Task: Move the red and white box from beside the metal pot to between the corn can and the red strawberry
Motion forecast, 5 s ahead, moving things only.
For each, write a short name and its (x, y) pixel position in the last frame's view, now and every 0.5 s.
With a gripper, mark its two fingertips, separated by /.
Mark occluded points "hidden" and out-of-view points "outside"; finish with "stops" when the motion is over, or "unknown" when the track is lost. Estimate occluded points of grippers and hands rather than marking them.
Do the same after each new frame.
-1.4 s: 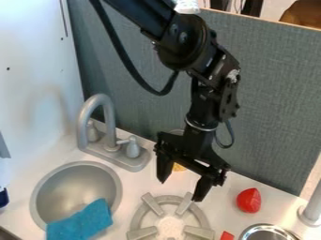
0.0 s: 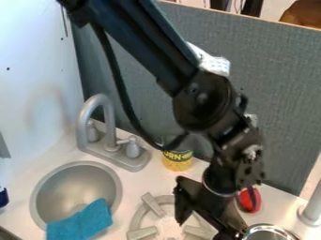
red and white box: hidden (226, 238) hidden hidden hidden hidden (213, 222) (197, 182) (201, 168) (214, 172) (220, 178)
black robot gripper: (180, 224)/(216, 238) (186, 231)/(224, 238) (192, 238)/(229, 238) (194, 238)/(231, 238) (204, 238)/(231, 238) (210, 238)/(228, 238) (204, 221)/(221, 223) (188, 175)/(206, 181) (192, 162)/(209, 167) (206, 166)/(223, 172) (210, 175)/(229, 180)

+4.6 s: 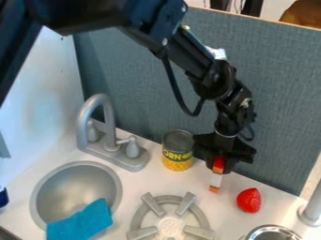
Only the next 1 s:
red and white box: (218, 174) (220, 179) (220, 181)
black robot gripper: (210, 168)/(226, 174) (210, 176)/(230, 182) (201, 181)/(231, 189)

